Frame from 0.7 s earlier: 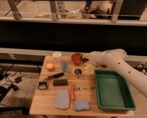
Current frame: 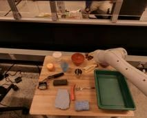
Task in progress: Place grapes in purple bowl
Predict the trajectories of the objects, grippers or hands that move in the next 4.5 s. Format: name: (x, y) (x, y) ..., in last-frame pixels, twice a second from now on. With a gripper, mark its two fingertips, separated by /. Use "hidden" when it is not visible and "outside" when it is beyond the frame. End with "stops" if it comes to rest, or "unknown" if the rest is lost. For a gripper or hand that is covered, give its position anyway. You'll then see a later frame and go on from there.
bunch of dark red grapes: (90, 57) (92, 56) (93, 55) (99, 52) (102, 52) (103, 52) (103, 52) (103, 53) (103, 53) (105, 58)
robot's right gripper: (90, 56)/(89, 55) (94, 55)/(94, 53) (94, 55)/(93, 53) (99, 52)/(99, 50) (103, 52)/(103, 50) (103, 52)/(103, 50) (103, 52)/(103, 50) (103, 52)/(103, 51) (103, 57)/(103, 46) (103, 58)/(104, 45)

